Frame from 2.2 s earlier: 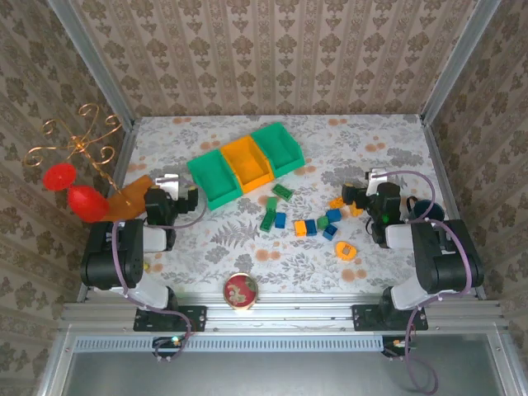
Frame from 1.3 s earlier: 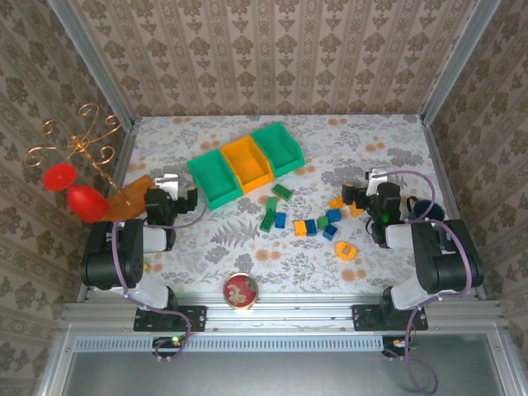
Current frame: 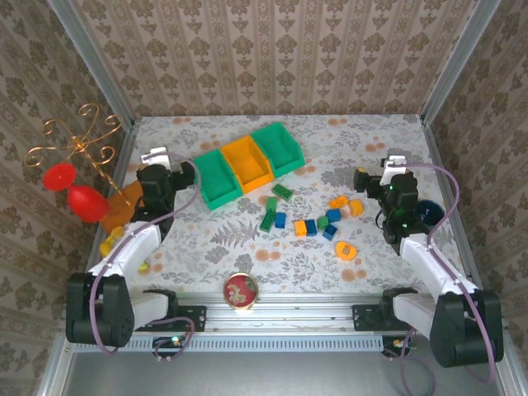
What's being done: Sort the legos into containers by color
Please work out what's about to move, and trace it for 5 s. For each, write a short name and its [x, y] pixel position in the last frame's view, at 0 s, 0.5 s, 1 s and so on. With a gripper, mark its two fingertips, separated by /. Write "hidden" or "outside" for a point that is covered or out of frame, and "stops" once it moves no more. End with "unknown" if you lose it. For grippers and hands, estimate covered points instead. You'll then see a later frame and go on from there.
green bin: [214, 179] [214, 179] [214, 179] [224, 172] [243, 166] [254, 161] stops
orange bin: [247, 164] [247, 164] [248, 163] [259, 160] [279, 160] [290, 158] stops
green bin: [278, 149] [278, 149] [278, 149] [291, 148] [313, 154] [325, 155] stops
robot's left gripper: [153, 166]/[183, 161] [201, 156]/[230, 153] [220, 168]/[243, 167] [236, 164]/[250, 164] [256, 161]/[269, 162] [268, 157]/[281, 158] [269, 152]/[286, 154] [262, 144]/[281, 148] [240, 185]/[269, 190] [252, 195]/[277, 201] [263, 195]/[281, 200]
robot's right gripper: [363, 169]/[394, 170] [365, 176]/[396, 183] [362, 185]/[393, 195] [360, 187]/[390, 198] [357, 188]/[387, 199] [354, 189]/[384, 200] [353, 189]/[383, 200] [352, 190]/[382, 202] [354, 194]/[384, 206] stops

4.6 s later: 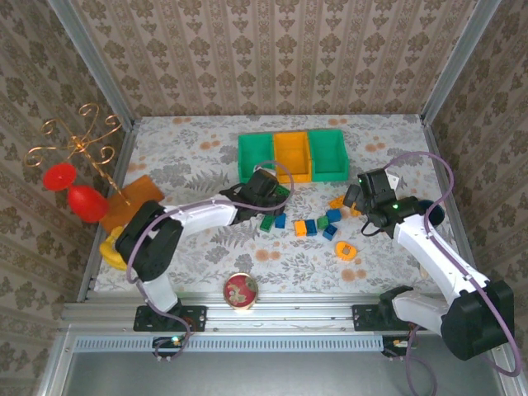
robot's left gripper: [256, 195]/[279, 201] [262, 198]/[279, 202] [264, 204]/[274, 207] [261, 200]/[269, 202] [258, 177]/[266, 179] [251, 156]/[259, 157] [250, 156]/[261, 158] [244, 155]/[262, 157] [228, 158]/[257, 160] [221, 165]/[251, 166] [218, 166]/[247, 167]
robot's right gripper: [355, 196]/[384, 208] [354, 196]/[384, 208] [354, 196]/[384, 208] [353, 196]/[382, 208] [345, 198]/[375, 208] [336, 200]/[365, 209] [334, 209]/[359, 217] [330, 216]/[351, 223] [326, 225]/[346, 231] [326, 228]/[340, 232] [328, 228]/[337, 231]

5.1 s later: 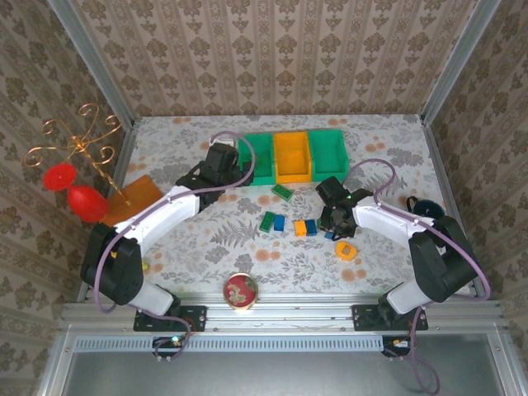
blue lego: [331, 233] [331, 227] hidden hidden hidden hidden [284, 159] stops
robot's left gripper: [216, 166]/[246, 167] [207, 170]/[237, 169] [203, 175]/[233, 174] [200, 180]/[230, 179] [198, 185]/[229, 183] stops
robot's right gripper: [328, 228]/[337, 230] [329, 222]/[337, 225] [314, 193]/[322, 194] [290, 158]/[297, 158] [283, 145]/[290, 145] [286, 149]/[294, 149] [283, 149]/[297, 149] [285, 149]/[302, 149] [311, 180]/[331, 181] [345, 194]/[364, 200] [354, 204]/[373, 210]

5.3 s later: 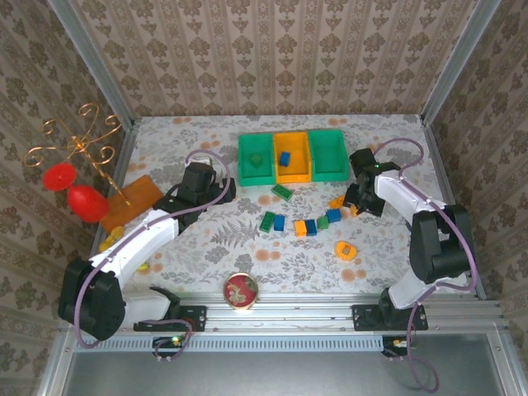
yellow lego: [356, 208] [356, 208] [359, 207] [359, 207] [359, 207] [357, 199] [352, 186] [334, 165] [326, 158] hidden hidden
robot's right gripper: [352, 205]/[371, 211] [352, 209]/[370, 214] [355, 206]/[371, 212] [354, 205]/[366, 209] [355, 205]/[363, 208] [358, 197]/[366, 200] [349, 184]/[357, 187] [329, 162]/[337, 165] [323, 155]/[331, 156] [322, 157]/[334, 159] [323, 161]/[339, 163]

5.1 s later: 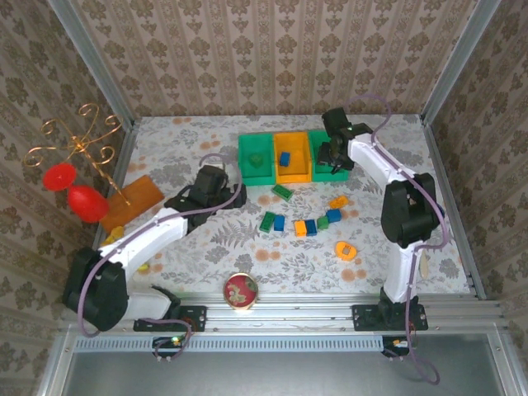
robot's left gripper: [210, 191]/[239, 190] [244, 188]/[273, 192] [259, 188]/[288, 191] [266, 188]/[294, 189] [266, 191]/[292, 192] [264, 194]/[286, 193] [256, 195]/[278, 194] [262, 194]/[284, 194] [262, 195]/[275, 195] [263, 200]/[271, 200] [260, 192]/[269, 193]
robot's right gripper: [325, 161]/[342, 164] [331, 171]/[358, 177] [339, 177]/[369, 184] stops

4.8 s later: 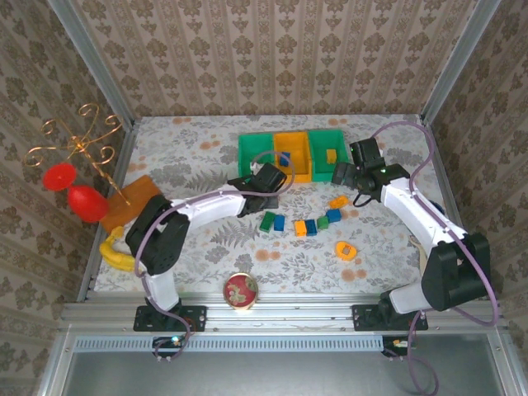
robot's left gripper: [262, 196]/[270, 196] [258, 187]/[267, 188] [253, 168]/[261, 168] [249, 158]/[258, 158] [248, 156]/[263, 156] [233, 154]/[262, 154] [215, 170]/[244, 168] [209, 173]/[238, 171] stops
robot's right gripper: [342, 175]/[371, 184] [342, 181]/[371, 190] [344, 180]/[373, 190] [344, 186]/[372, 197] [339, 200]/[367, 212] [334, 206]/[358, 217] [327, 210]/[351, 220] [327, 211]/[350, 220] [335, 217]/[356, 226] [337, 217]/[358, 226] [338, 220]/[352, 226]

